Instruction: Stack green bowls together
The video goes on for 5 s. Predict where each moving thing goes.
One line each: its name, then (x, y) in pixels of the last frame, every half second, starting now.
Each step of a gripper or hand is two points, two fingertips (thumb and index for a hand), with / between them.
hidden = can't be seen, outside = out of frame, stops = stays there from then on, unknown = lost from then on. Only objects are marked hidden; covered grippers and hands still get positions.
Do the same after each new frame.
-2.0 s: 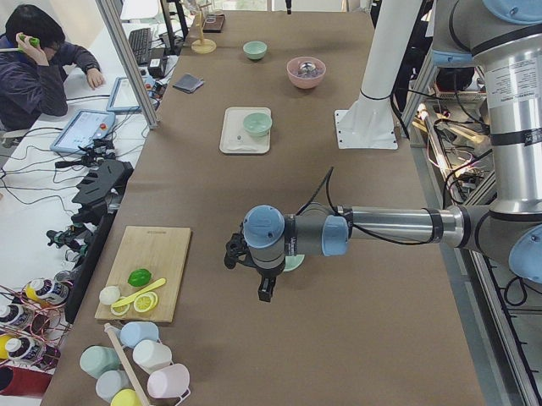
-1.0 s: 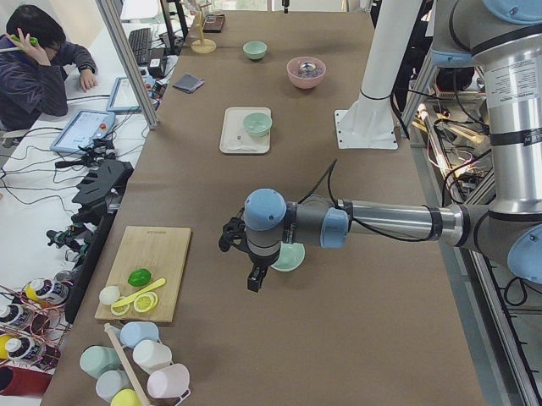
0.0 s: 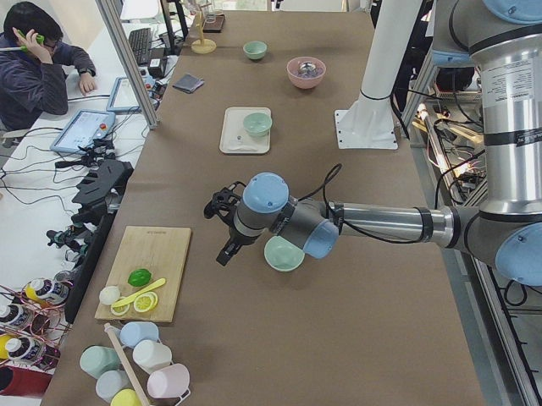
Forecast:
green bowl: (285, 254) (285, 254) (285, 254) hidden hidden hidden (289, 218) (278, 171) (269, 137) (265, 131) (261, 124)
hand on the left: (39, 41)/(15, 30) (39, 41)/(14, 30) (38, 41)/(14, 30) (39, 42)/(16, 30) (40, 44)/(19, 30) (40, 43)/(21, 33) (41, 42)/(21, 36) (38, 44)/(17, 39) (37, 45)/(15, 40) (40, 45)/(19, 40) (43, 44)/(22, 39)
robot's left gripper: (224, 259)/(243, 236) (244, 269)/(257, 245) (257, 275)/(267, 251) (265, 278)/(273, 257) (273, 273)/(277, 265) (275, 269)/(276, 266) (279, 236)/(279, 234) (268, 186)/(268, 184) (263, 148)/(264, 147) (264, 129)/(264, 128) (260, 127)/(260, 127)

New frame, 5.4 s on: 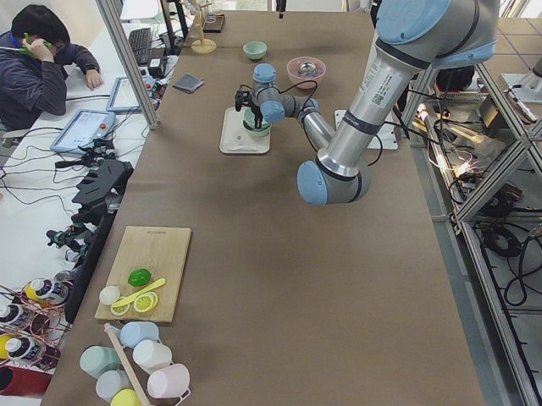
robot's left gripper: (257, 129)/(257, 128) (256, 131)/(256, 130) (255, 132)/(255, 131) (255, 132)/(255, 131) (255, 134)/(256, 123) (255, 138)/(260, 122) (235, 189)/(248, 171) (238, 235)/(251, 213) stops
robot's right gripper: (279, 18)/(276, 11) (279, 18)/(276, 11) (279, 18)/(276, 11) (279, 18)/(276, 11) (279, 18)/(276, 11) (278, 20)/(275, 13) (265, 24)/(263, 17) (249, 28)/(249, 21) (249, 39)/(249, 33) (255, 43)/(256, 37) (255, 44)/(256, 40)

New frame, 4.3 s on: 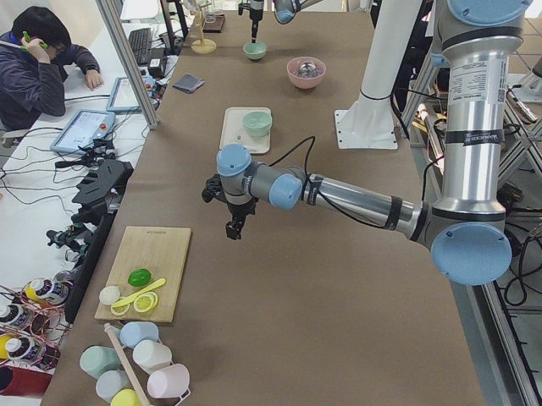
green bowl: (255, 50) (255, 50) (255, 50) (254, 50) (253, 51) (248, 51) (245, 64) (244, 77) (245, 90) (253, 103) (257, 112)
robot's left gripper: (238, 237)/(252, 215) (238, 237)/(252, 215) (240, 240)/(253, 218) (241, 243)/(254, 220) (242, 244)/(255, 221) (242, 246)/(255, 223) (243, 247)/(255, 225) (245, 254)/(257, 231) (241, 281)/(252, 255) (241, 297)/(252, 269) (241, 298)/(253, 270)
robot's right gripper: (252, 42)/(253, 36) (256, 43)/(257, 38) (255, 45)/(256, 41) (256, 45)/(256, 42) (255, 45)/(255, 44) (246, 45)/(246, 44) (237, 59)/(237, 59) (242, 73)/(242, 72) (252, 85)/(252, 84) (262, 100)/(263, 99) (261, 104)/(261, 104)

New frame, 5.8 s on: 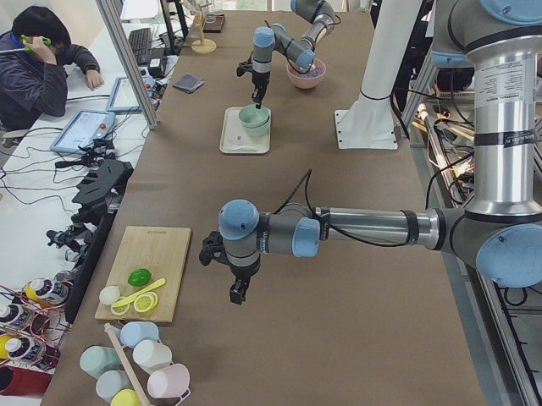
robot's left gripper: (242, 299)/(253, 270) (242, 298)/(253, 270) (242, 299)/(254, 270) (243, 299)/(254, 271) (249, 305)/(259, 276) (256, 307)/(261, 277) (260, 310)/(264, 279) (260, 310)/(264, 279) (261, 309)/(265, 279) (263, 305)/(268, 275) (266, 303)/(270, 273)
robot's right gripper: (257, 109)/(258, 108) (258, 110)/(258, 110) (259, 111)/(259, 110) (258, 112)/(261, 107) (252, 107)/(259, 98) (246, 86)/(252, 78) (244, 59)/(247, 50) (253, 37)/(257, 27) (263, 14)/(265, 5) stops

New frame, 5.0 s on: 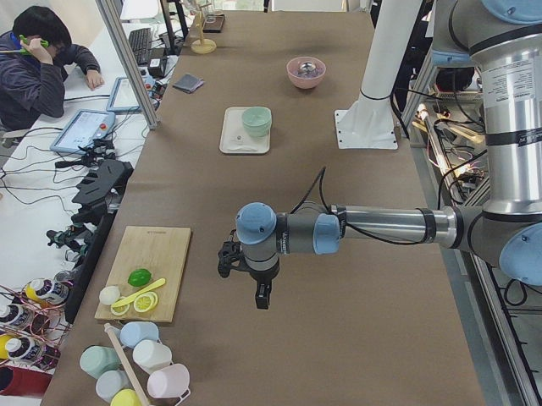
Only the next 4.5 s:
robot's right gripper: (264, 12)/(266, 3) (265, 12)/(267, 3) (268, 13)/(269, 4) (276, 15)/(279, 6) (281, 11)/(282, 2) stops

